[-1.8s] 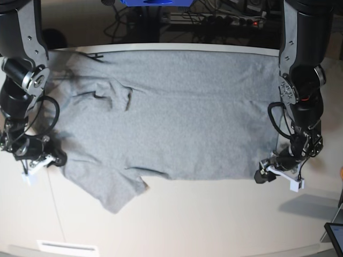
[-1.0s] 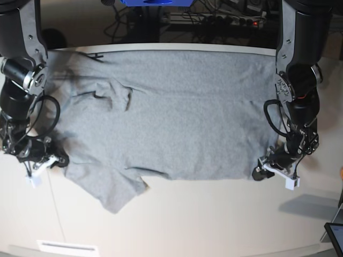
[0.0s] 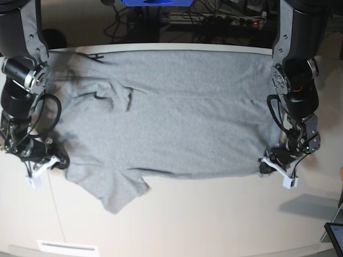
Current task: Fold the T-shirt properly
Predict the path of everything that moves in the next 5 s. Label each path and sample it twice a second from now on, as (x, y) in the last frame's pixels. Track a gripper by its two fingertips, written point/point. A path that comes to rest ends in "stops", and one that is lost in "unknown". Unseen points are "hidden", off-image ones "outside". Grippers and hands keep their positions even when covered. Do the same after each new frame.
grey T-shirt: (154, 118) (155, 118) (155, 118) (155, 116) (155, 114) (154, 111) (154, 108) (152, 104) (150, 102) stops
robot's left gripper: (262, 168)/(261, 168) (265, 164)/(264, 164) (268, 167)/(268, 167) (271, 170)/(270, 170) (272, 164)/(272, 164) (275, 153)/(274, 153) (278, 149)/(277, 149) (280, 132)/(279, 132) (276, 119)/(276, 119) (277, 120)/(276, 119) (280, 125)/(273, 120)
robot's right gripper: (66, 166)/(66, 166) (65, 168)/(65, 168) (58, 173)/(57, 173) (58, 172)/(58, 171) (52, 168)/(52, 168) (53, 159)/(52, 159) (49, 152)/(48, 152) (54, 141)/(53, 141) stops

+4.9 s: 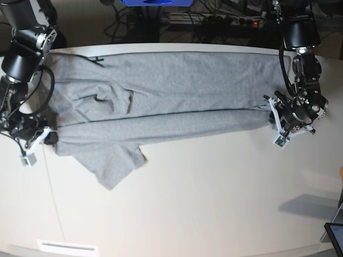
grey T-shirt: (149, 101) (145, 101) (141, 100) (138, 99) (134, 99) (132, 99) (132, 99) (132, 98) stops
robot's left gripper: (279, 122)/(272, 117) (286, 131)/(275, 123) (287, 118)/(276, 109) (287, 119)/(275, 108) (299, 127)/(284, 118) (307, 129)/(291, 124) (316, 130)/(300, 125) (317, 130)/(301, 125) (317, 130)/(301, 125) (316, 131)/(300, 126) (314, 130)/(299, 126)
robot's right gripper: (54, 139)/(53, 139) (48, 135)/(48, 135) (46, 131)/(45, 131) (40, 125)/(26, 123) (35, 136)/(19, 135) (57, 158)/(40, 163) (91, 175)/(76, 177) (89, 173)/(74, 173) (95, 171)/(89, 171) (89, 165)/(88, 165) (63, 147)/(62, 147)

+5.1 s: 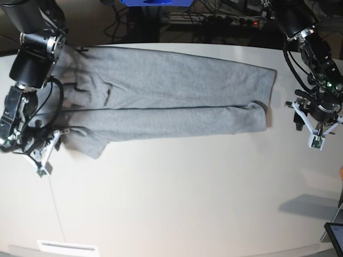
grey T-shirt: (133, 95) (134, 94) (135, 93) (135, 92) (135, 90) (135, 90) (135, 90) (134, 89) (134, 89) (133, 89) (131, 87)
robot's left gripper: (313, 129)/(298, 124) (307, 129)/(293, 125) (295, 135)/(281, 130) (288, 134)/(274, 128) (287, 130)/(273, 124) (286, 130)/(272, 124) (292, 131)/(278, 125) (298, 138)/(284, 132) stops
robot's right gripper: (59, 143)/(58, 143) (58, 133)/(57, 133) (54, 118)/(53, 119) (55, 105)/(54, 105) (52, 100)/(51, 100) (51, 96)/(50, 97) (51, 92)/(51, 92) (50, 94)/(50, 94) (41, 90)/(40, 90) (43, 80)/(43, 80) (37, 71)/(36, 71)

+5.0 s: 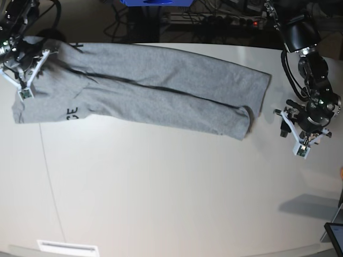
grey T-shirt: (131, 87) (131, 87) (131, 87) (131, 87) (130, 88) (133, 97) (143, 106) (149, 112) (150, 116) stops
robot's left gripper: (296, 137)/(282, 131) (297, 137)/(283, 132) (281, 153)/(265, 146) (264, 122)/(248, 115) (261, 102)/(247, 96) (260, 107)/(246, 102) (286, 102)/(272, 99) (289, 109)/(275, 107) (295, 115)/(280, 112) (319, 132)/(303, 132) (296, 144)/(283, 147)
robot's right gripper: (37, 71)/(36, 71) (52, 69)/(32, 73) (37, 87)/(17, 91) (59, 83)/(39, 88) (68, 77)/(48, 81) (79, 93)/(61, 98) (80, 105)/(62, 112) (87, 117)/(69, 124) (73, 121)/(54, 130) (70, 123)/(50, 132) (76, 122)/(56, 131)

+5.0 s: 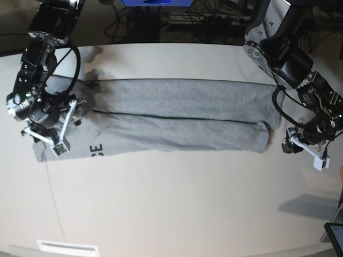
robot's left gripper: (296, 144)/(283, 147) (276, 148)/(265, 151) (272, 156)/(260, 157) (267, 151)/(255, 153) (266, 151)/(255, 152) (262, 151)/(258, 152) (260, 151)/(259, 151) (261, 150)/(261, 150) (267, 136)/(267, 136) (273, 116)/(272, 116) (274, 108)/(274, 107)
robot's right gripper: (76, 122)/(56, 131) (79, 118)/(59, 127) (79, 118)/(59, 126) (73, 117)/(52, 125) (71, 117)/(51, 125) (71, 117)/(51, 125) (72, 117)/(52, 125) (72, 118)/(52, 125) (74, 117)/(54, 124) (78, 115)/(58, 123) (79, 114)/(59, 121)

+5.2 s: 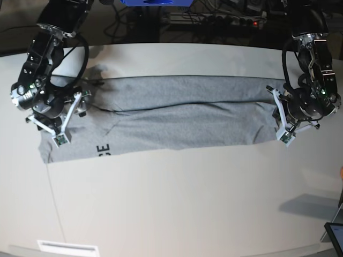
robot's left gripper: (275, 110)/(274, 110) (271, 107)/(271, 107) (275, 115)/(266, 105) (261, 108)/(261, 108) (268, 99)/(268, 99) (280, 95)/(280, 95) (279, 102)/(279, 102) (305, 98)/(305, 98) (313, 96)/(307, 95) (315, 97)/(300, 96) (314, 102)/(300, 103)
robot's right gripper: (81, 114)/(60, 120) (81, 113)/(60, 120) (81, 113)/(61, 120) (81, 113)/(61, 120) (86, 126)/(65, 133) (93, 128)/(72, 136) (112, 121)/(91, 131) (107, 126)/(86, 132) (110, 120)/(91, 126) (111, 112)/(92, 117) (111, 112)/(92, 117)

